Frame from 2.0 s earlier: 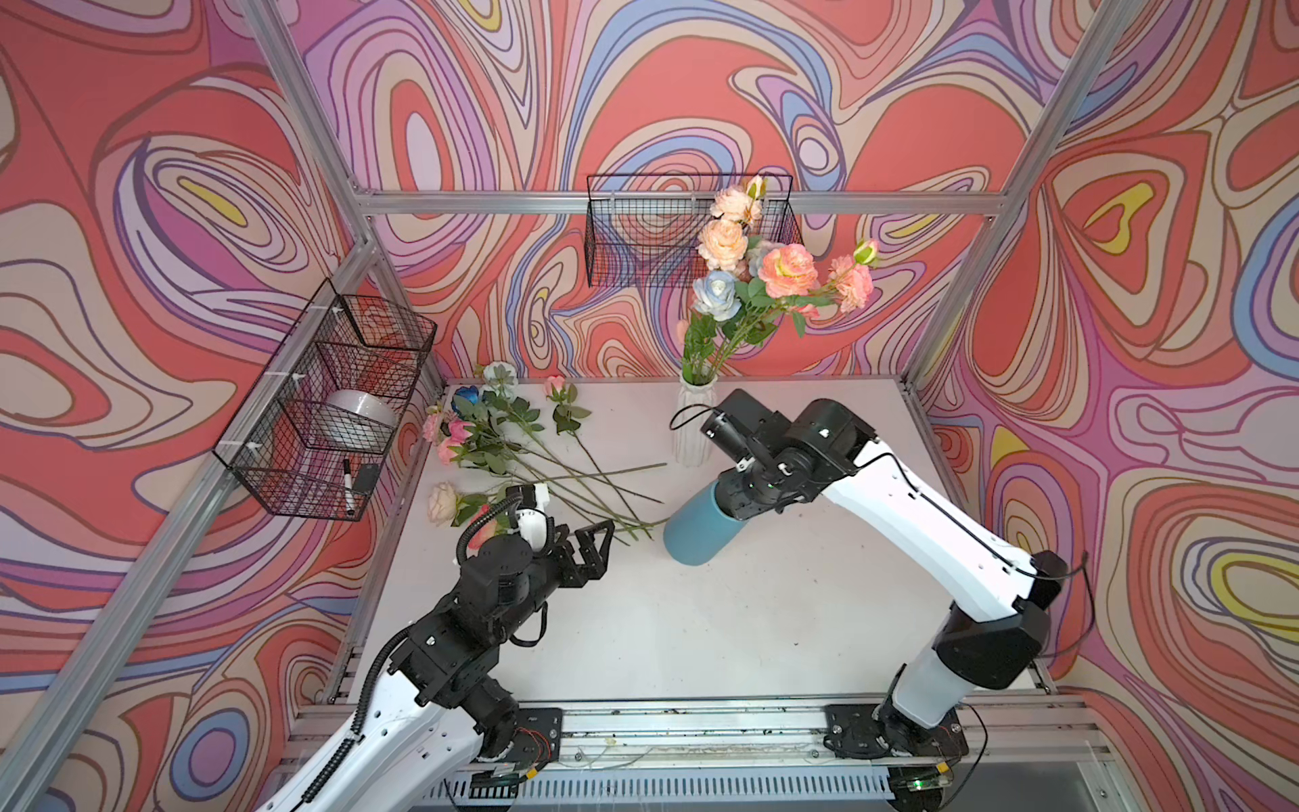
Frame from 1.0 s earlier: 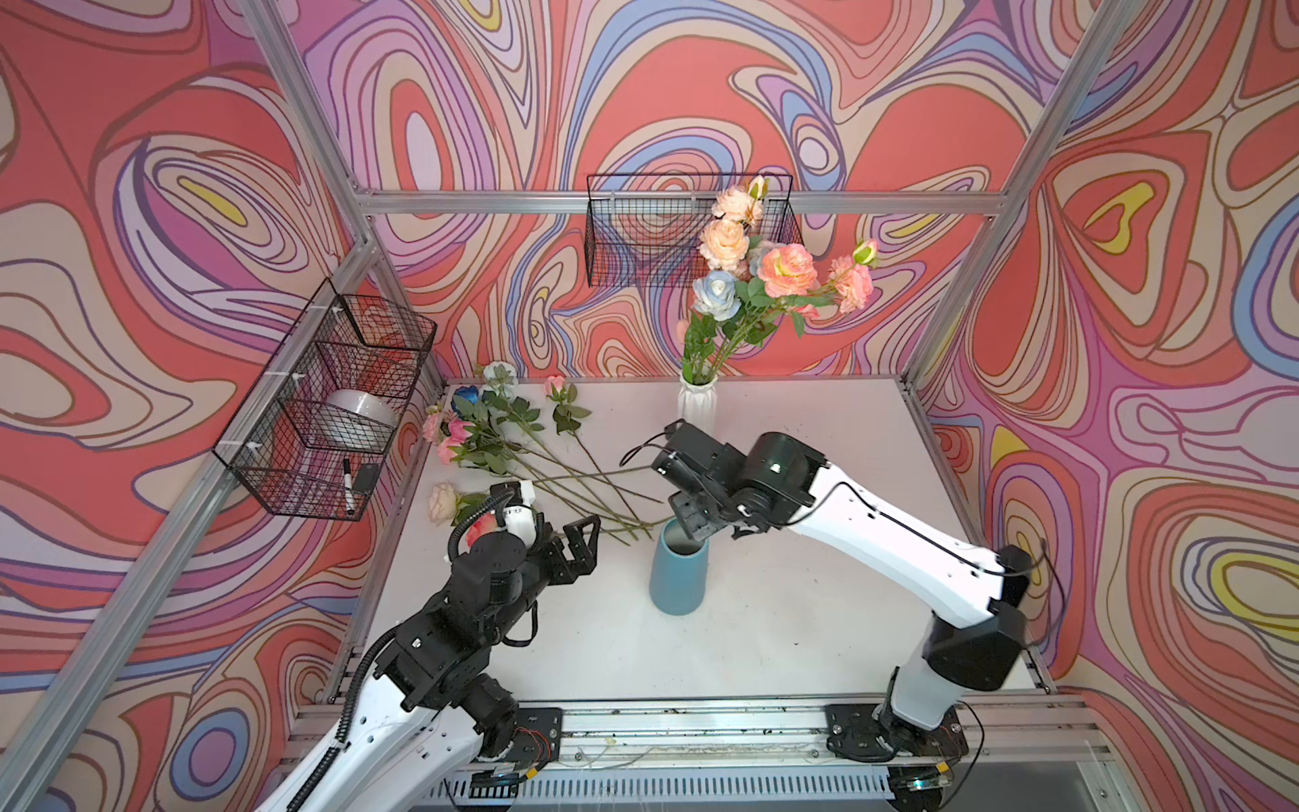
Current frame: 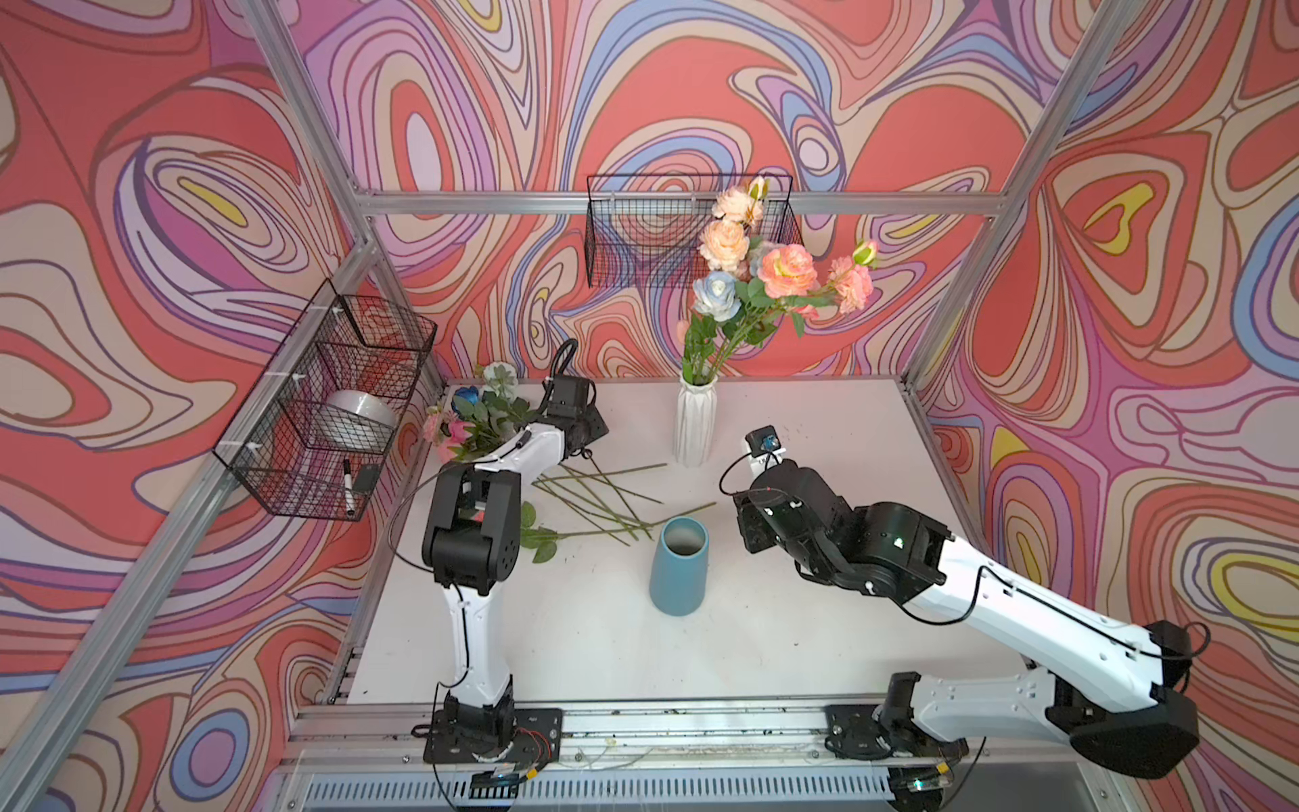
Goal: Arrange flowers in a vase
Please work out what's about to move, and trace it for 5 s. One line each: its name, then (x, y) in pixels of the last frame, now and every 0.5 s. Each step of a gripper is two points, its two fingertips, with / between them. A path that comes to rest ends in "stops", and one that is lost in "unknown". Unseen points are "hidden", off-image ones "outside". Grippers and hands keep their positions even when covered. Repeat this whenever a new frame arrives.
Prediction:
pale pink rose: (585, 443) (582, 443) (575, 434) (558, 379) (580, 313) (677, 336) (686, 343) (698, 361) (700, 340) (704, 376) (716, 437)
robot's left gripper: (578, 433)/(599, 421) (571, 446)/(587, 438) (573, 443)/(575, 442) (545, 371)/(546, 370) (567, 320)/(569, 320) (678, 369)/(679, 369) (681, 364)/(682, 365) (691, 382)/(693, 383) (694, 383)/(695, 384) (701, 377)/(703, 378) (604, 438)/(640, 448)
robot's right gripper: (735, 496)/(760, 487) (745, 495)/(768, 488) (750, 494)/(772, 487) (755, 492)/(777, 487) (755, 490)/(777, 485) (768, 487)/(788, 483) (770, 487)/(791, 483) (775, 487)/(795, 483) (776, 488)/(796, 484) (775, 488)/(795, 484) (771, 491)/(807, 484)

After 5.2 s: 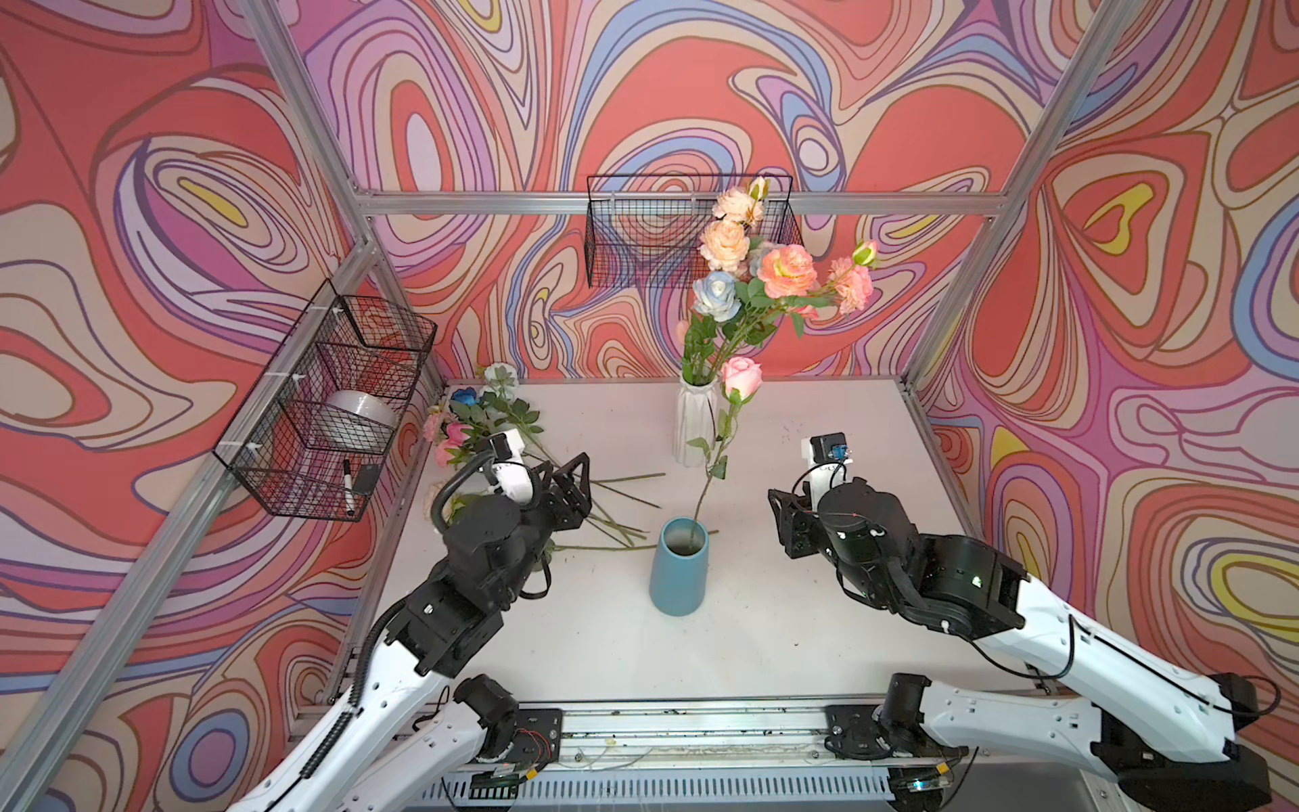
hot pink rose: (532, 459) (532, 459) (532, 459) (532, 459) (532, 453) (532, 453) (532, 453) (532, 449) (527, 429) (498, 381) (481, 350)
robot's left gripper: (554, 462)/(587, 455) (539, 496)/(554, 479) (544, 477)/(551, 463) (538, 466)/(541, 459) (529, 435)/(530, 434) (529, 454)/(542, 434) (525, 457)/(535, 437) (531, 452)/(534, 444) (529, 440)/(530, 438) (518, 369)/(519, 368) (488, 348)/(490, 347)

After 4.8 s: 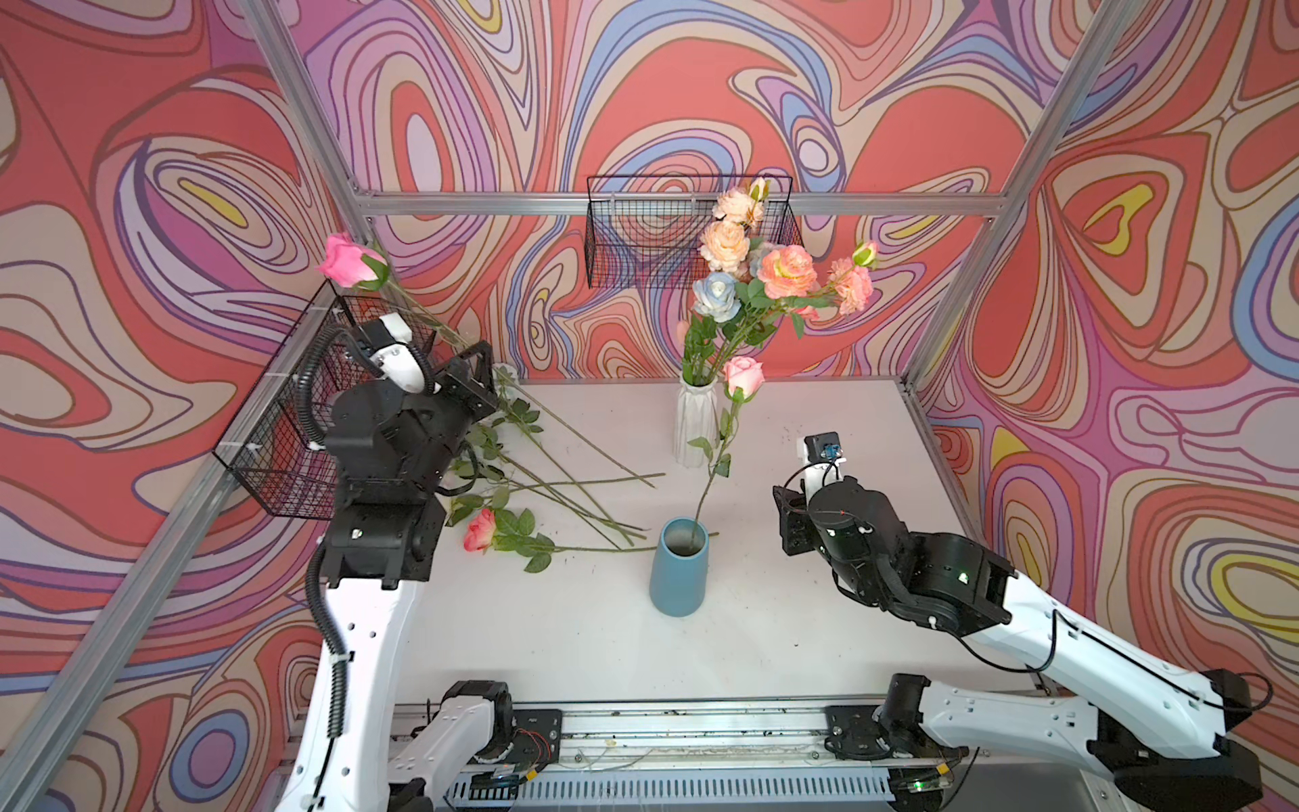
hot pink rose: (465, 349) (512, 350) (602, 355) (681, 422) (707, 438) stops
light blue flower spray: (538, 436) (538, 436) (538, 436) (538, 436) (538, 436) (538, 436) (537, 436) (532, 406) (541, 307) (612, 234) (675, 238)
robot's left gripper: (486, 345)/(487, 344) (559, 357)/(560, 356) (616, 353)/(619, 353) (659, 434)/(692, 449) (543, 455)/(579, 447) (539, 463)/(561, 442) (540, 456)/(557, 440) (547, 442)/(548, 441) (548, 343)/(551, 342) (631, 374)/(634, 375) (690, 350)/(693, 351)

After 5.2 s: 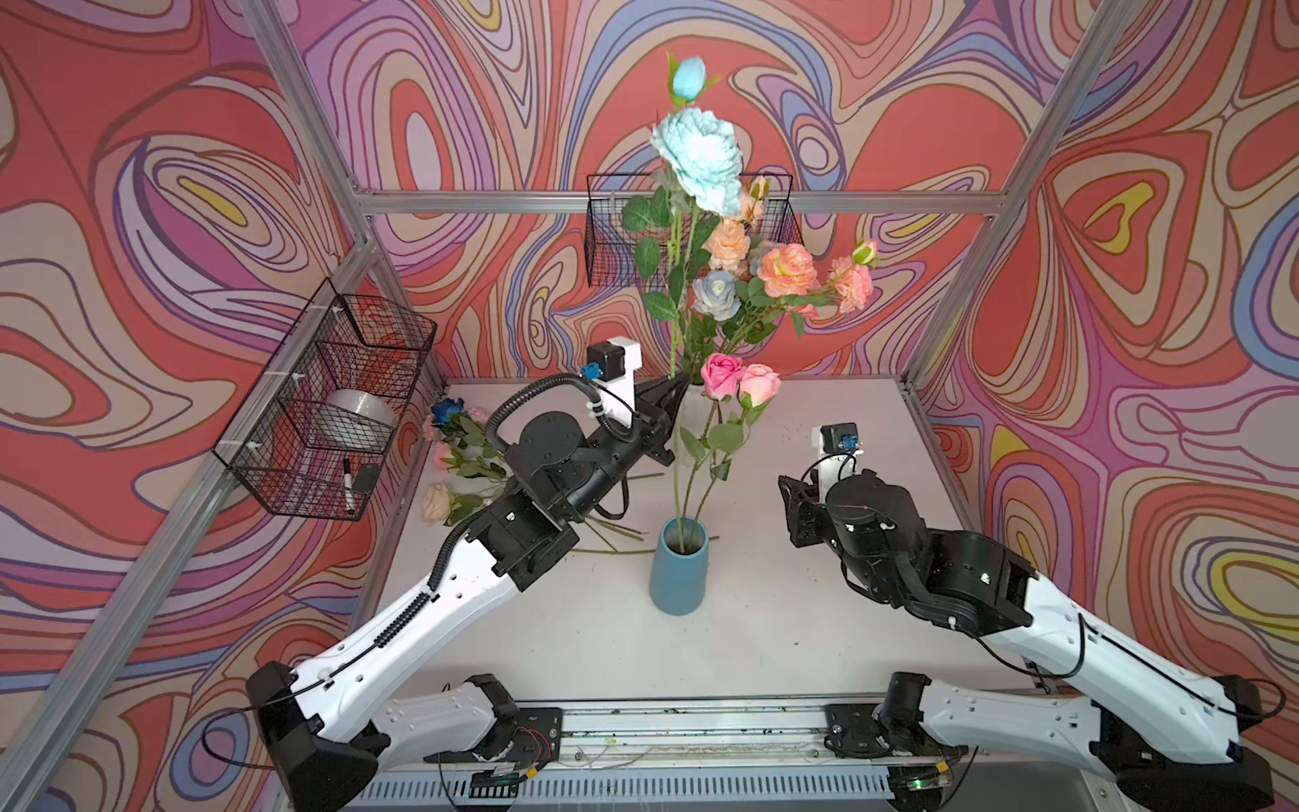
light blue flower spray: (686, 254) (685, 351) (672, 374) stops
salmon pink rose: (513, 477) (513, 477) (513, 477) (513, 477) (515, 477) (519, 476) (517, 466) (498, 426) (510, 386) (542, 384) (630, 361)
dark blue rose: (511, 465) (511, 465) (511, 465) (511, 465) (511, 465) (514, 464) (528, 461) (547, 459) stops
robot's left gripper: (686, 375)/(688, 376) (644, 452)/(674, 462) (551, 473)/(580, 460) (528, 486)/(541, 471) (521, 481)/(534, 467) (522, 479)/(530, 470) (525, 468)/(526, 467) (516, 432)/(517, 431) (533, 398)/(534, 398) (577, 426)/(577, 427) (566, 417)/(577, 427)
robot's right gripper: (781, 479)/(809, 474) (780, 481)/(810, 475) (778, 483)/(809, 477) (785, 484)/(814, 479) (787, 484)/(815, 479) (784, 484)/(812, 479) (782, 484)/(810, 479) (768, 488)/(807, 479) (668, 526)/(694, 496) (570, 516)/(598, 479) (641, 479)/(641, 479)

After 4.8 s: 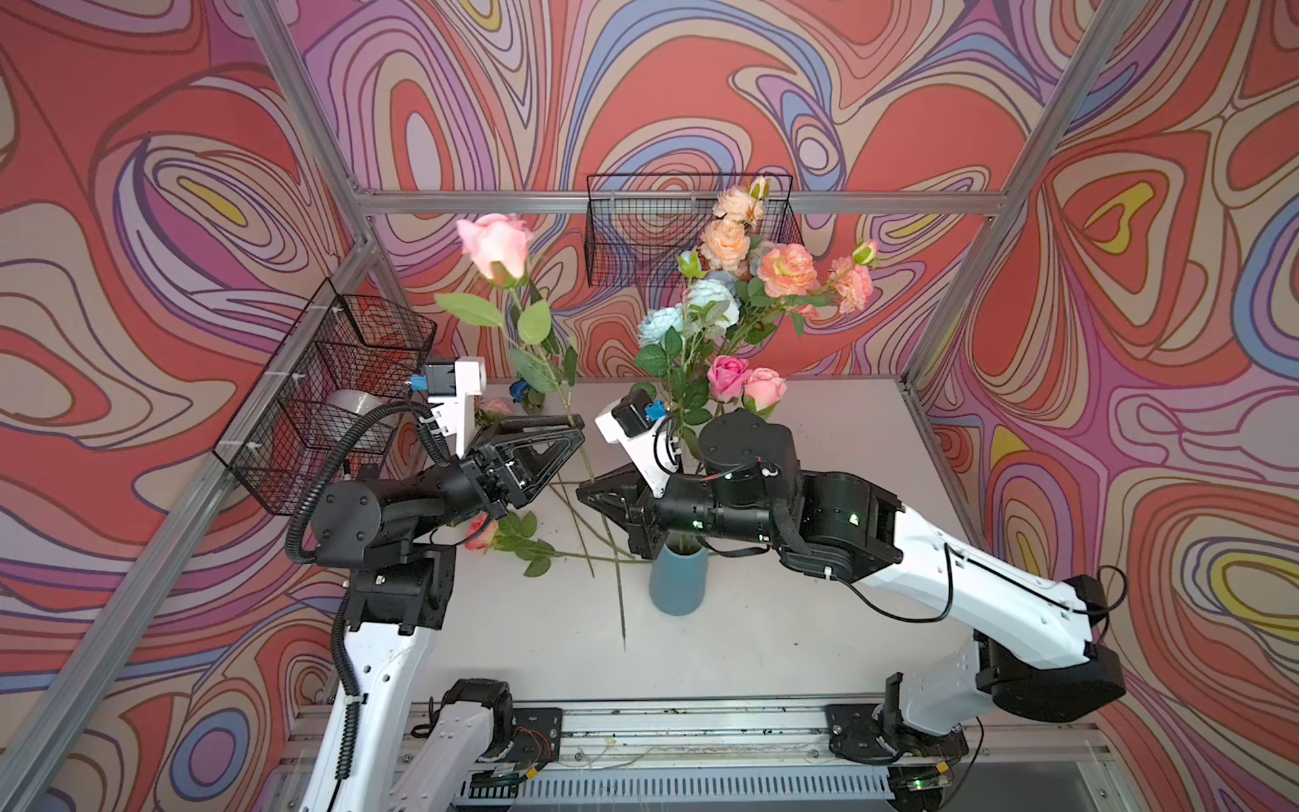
salmon pink rose: (544, 382) (715, 341) (695, 358) (661, 424) (647, 451) stops
dark blue rose: (548, 459) (548, 459) (548, 459) (548, 459) (548, 459) (548, 459) (526, 442) (477, 373) (535, 358) (572, 343) (735, 294)
coral red rose: (562, 548) (562, 548) (562, 548) (562, 548) (562, 548) (562, 548) (557, 568) (540, 611) stops
robot's left gripper: (582, 422)/(582, 434) (543, 443)/(570, 436) (540, 470)/(569, 455) (534, 494)/(560, 468) (541, 480)/(566, 459) (549, 458)/(560, 451) (534, 436)/(536, 435) (512, 412)/(513, 412) (565, 419)/(565, 419) (575, 406)/(568, 432) (500, 444)/(535, 454)
robot's right gripper: (581, 492)/(581, 491) (687, 440)/(688, 440) (680, 448)/(680, 448) (695, 510)/(726, 494) (730, 508)/(755, 498) (760, 504)/(786, 496) (755, 499)/(784, 490) (674, 498)/(702, 474) (564, 525)/(585, 487) (572, 491)/(572, 491) (679, 439)/(679, 439)

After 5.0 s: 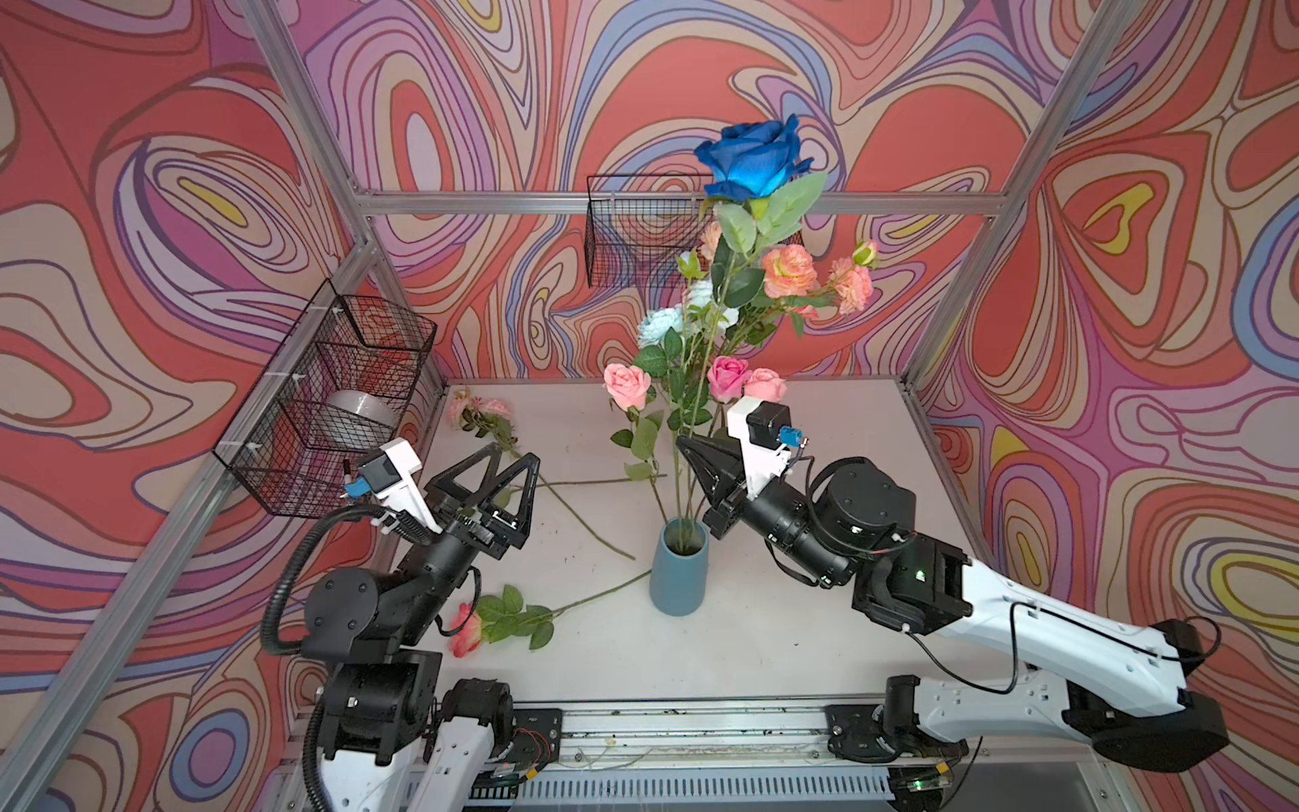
dark blue rose: (735, 294) (697, 357) (690, 430) stops
cream white rose: (526, 491) (526, 491) (526, 491) (526, 491) (526, 488) (524, 489) (518, 477) (502, 434) (459, 374) (479, 356) (551, 368)
robot's left gripper: (500, 444)/(535, 454) (516, 467)/(552, 460) (519, 485)/(550, 461) (523, 498)/(541, 474) (520, 494)/(527, 471) (523, 491)/(524, 486) (523, 487)/(523, 486) (494, 418)/(495, 416) (466, 353)/(468, 351) (493, 408)/(495, 408) (549, 433)/(553, 440)
robot's right gripper: (679, 439)/(679, 439) (669, 467)/(670, 467) (704, 506)/(728, 491) (735, 507)/(754, 497) (746, 503)/(762, 496) (759, 500)/(775, 493) (765, 502)/(781, 495) (763, 503)/(779, 495) (739, 492)/(765, 475) (598, 547)/(625, 505) (567, 504)/(572, 495)

